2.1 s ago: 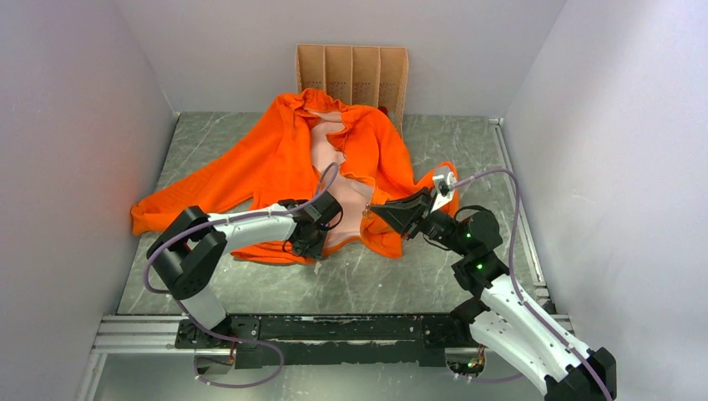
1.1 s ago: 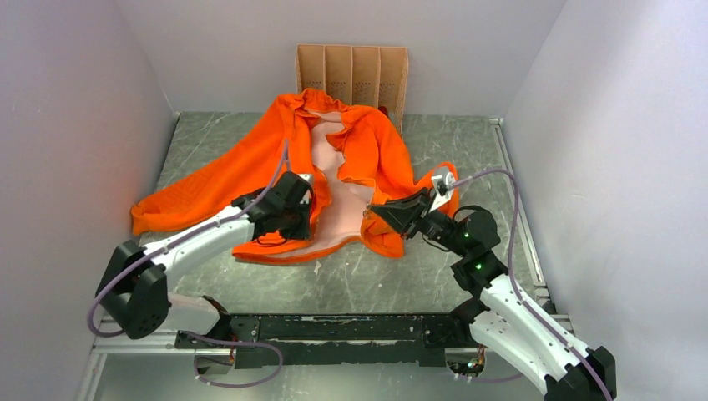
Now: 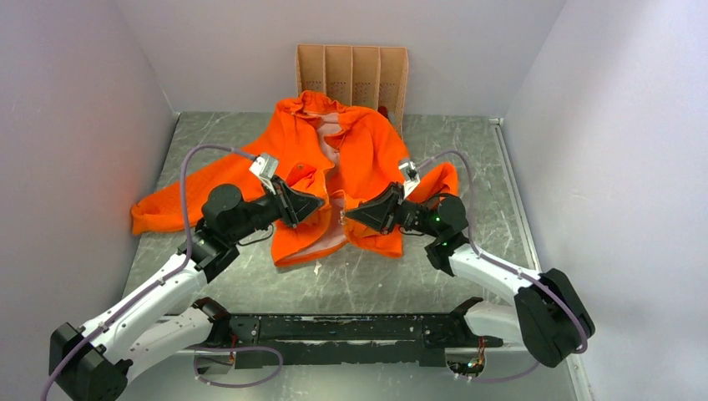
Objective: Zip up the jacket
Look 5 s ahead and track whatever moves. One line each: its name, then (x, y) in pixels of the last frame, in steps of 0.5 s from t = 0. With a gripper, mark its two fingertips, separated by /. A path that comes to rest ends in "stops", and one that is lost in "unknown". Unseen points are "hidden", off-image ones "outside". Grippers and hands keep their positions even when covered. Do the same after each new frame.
robot's left gripper: (322, 198)/(323, 199) (326, 203)/(326, 203) (328, 204)/(329, 205) (329, 205)/(329, 205) (329, 205)/(329, 205) (330, 205)/(330, 206) (333, 210)/(333, 211) (335, 216)/(336, 216) (339, 229)/(339, 229) (343, 245)/(344, 245) (347, 250)/(348, 250)
robot's right gripper: (346, 212)/(347, 211) (341, 210)/(341, 210) (340, 211)/(340, 211) (341, 209)/(341, 209) (340, 209)/(340, 209) (339, 207)/(339, 206) (341, 206)/(341, 206) (343, 209)/(343, 208) (346, 218)/(346, 218) (348, 232)/(348, 232) (351, 236)/(351, 236)

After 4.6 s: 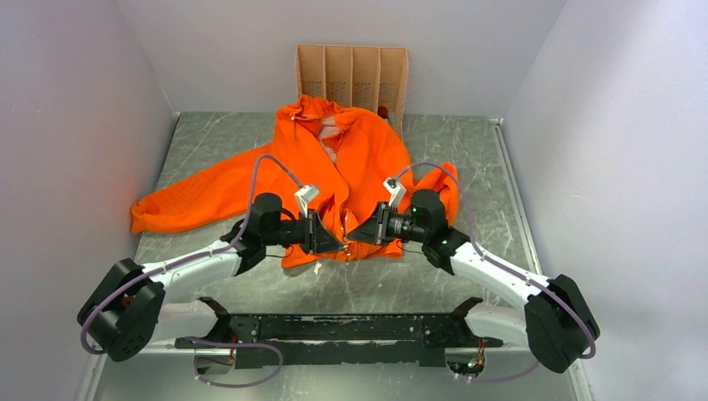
robot's left gripper: (344, 247)/(344, 247) (348, 250)/(348, 250) (351, 253)/(351, 253) (351, 256)/(351, 256) (351, 257)/(351, 257) (353, 253)/(353, 253) (356, 255)/(356, 255) (356, 256)/(356, 255) (357, 257)/(357, 256) (360, 255)/(360, 254) (361, 262)/(362, 262)
robot's right gripper: (349, 234)/(349, 234) (351, 236)/(351, 236) (355, 231)/(357, 231) (363, 231)/(373, 232) (368, 244)/(378, 245) (358, 262)/(367, 265) (351, 260)/(357, 262) (352, 260)/(354, 261) (358, 260)/(358, 260) (357, 251)/(357, 251) (361, 239)/(361, 239)

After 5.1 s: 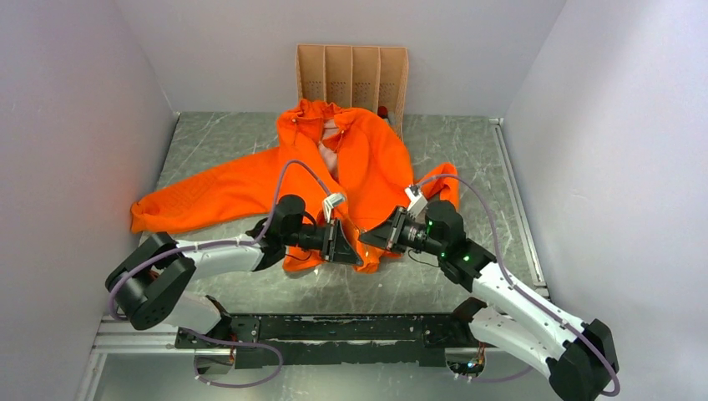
orange jacket: (312, 186) (312, 188) (312, 191) (315, 193) (321, 195) stops
robot's left gripper: (362, 263)/(363, 264) (361, 272)/(361, 272) (353, 282)/(355, 283) (340, 246)/(356, 253) (333, 211)/(355, 217) (349, 201)/(366, 208) (356, 200)/(371, 206) (362, 203)/(371, 206) (362, 213)/(362, 213) (354, 244)/(355, 245) (348, 247)/(349, 248)
robot's right gripper: (360, 236)/(360, 236) (350, 208)/(350, 208) (349, 181)/(349, 181) (354, 175)/(354, 175) (357, 177)/(357, 177) (359, 182)/(359, 182) (358, 183)/(358, 183) (355, 185)/(355, 185) (350, 185)/(350, 185) (336, 167)/(336, 167) (323, 121)/(323, 121)

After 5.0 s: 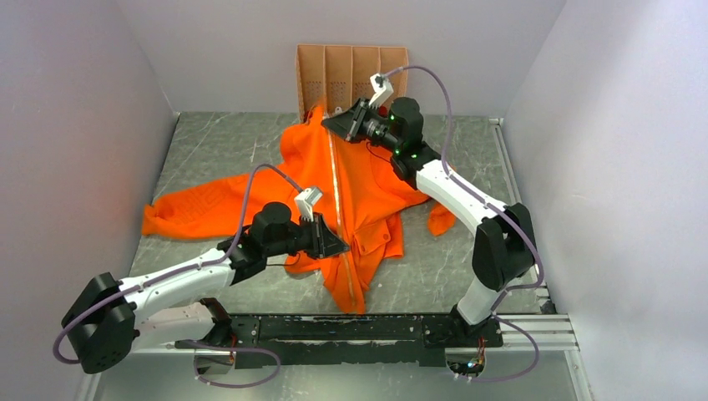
orange jacket: (321, 198) (326, 190) (334, 177) (349, 129) (334, 160) (329, 188) (328, 193) stops
robot's left gripper: (348, 247)/(349, 248) (349, 245)/(350, 245) (342, 224)/(343, 224) (297, 137)/(298, 137) (236, 119)/(237, 119) (270, 179)/(271, 179) (273, 198)/(289, 197) (243, 167)/(275, 163) (228, 149)/(263, 150) (225, 171)/(258, 172) (216, 196)/(247, 195)
robot's right gripper: (323, 121)/(323, 121) (330, 85)/(330, 85) (348, 67)/(348, 67) outside (373, 50)/(373, 50) (397, 136)/(397, 136) (405, 155)/(409, 157) (402, 149)/(428, 158) (419, 146)/(451, 154) (427, 180)/(460, 184) (434, 198)/(465, 203)

